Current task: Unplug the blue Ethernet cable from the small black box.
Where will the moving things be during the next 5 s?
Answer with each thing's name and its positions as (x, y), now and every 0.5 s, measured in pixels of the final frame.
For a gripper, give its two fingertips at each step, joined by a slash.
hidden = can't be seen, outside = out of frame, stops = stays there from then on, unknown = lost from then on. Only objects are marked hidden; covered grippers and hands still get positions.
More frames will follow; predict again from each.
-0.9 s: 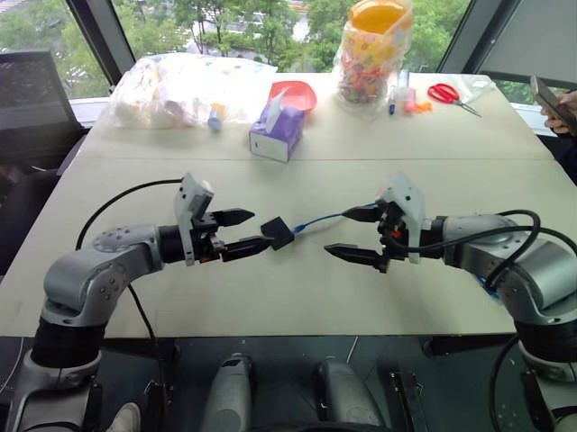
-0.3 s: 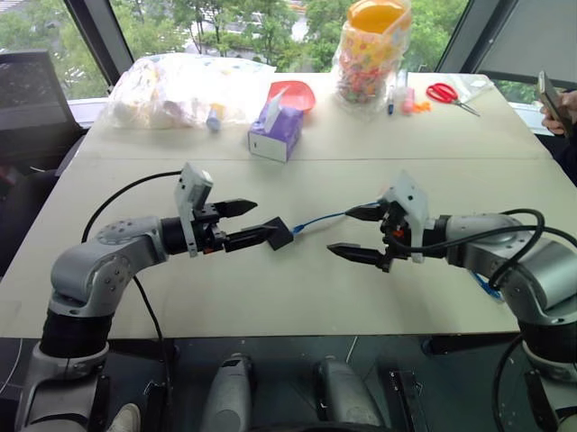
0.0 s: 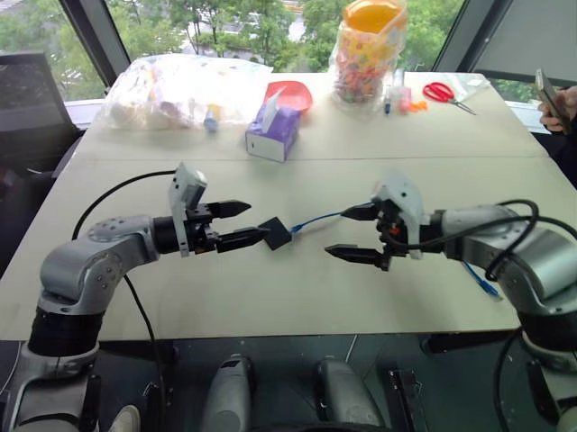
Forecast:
small black box: (277, 233) (277, 233) (277, 233) (272, 230) (301, 202) (298, 179) (289, 180) (288, 182) (278, 189) (272, 195) (275, 198)
blue Ethernet cable: (404, 230) (404, 230) (404, 230) (400, 228) (410, 223) (407, 217) (402, 218) (402, 218) (401, 224) (397, 228) (394, 232)
left gripper: (252, 206)/(270, 230) (240, 216)/(259, 241) (236, 217)/(257, 242) (234, 216)/(257, 241) (251, 198)/(271, 222) (272, 180)/(289, 203) (282, 176)/(297, 199) (290, 179)/(298, 193) (282, 186)/(287, 195) (277, 192)/(280, 201) (279, 194)/(282, 204)
right gripper: (340, 213)/(324, 249) (307, 208)/(308, 246) (297, 217)/(302, 243) (293, 222)/(297, 231) (320, 200)/(321, 204) (322, 178)/(322, 184) (314, 179)/(314, 187) (313, 180)/(313, 187) (324, 190)/(319, 217) (316, 193)/(310, 228) (305, 198)/(299, 223)

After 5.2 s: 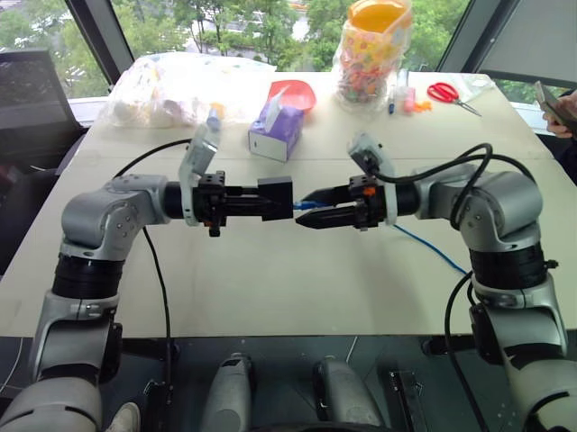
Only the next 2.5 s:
blue Ethernet cable: (393, 233) (394, 237) (394, 238) (399, 233) (407, 227) (410, 225)
right gripper: (300, 200)/(295, 220) (302, 210)/(298, 217) (301, 211)/(298, 218) (309, 203)/(307, 210) (319, 194)/(319, 199) (329, 186)/(329, 191)

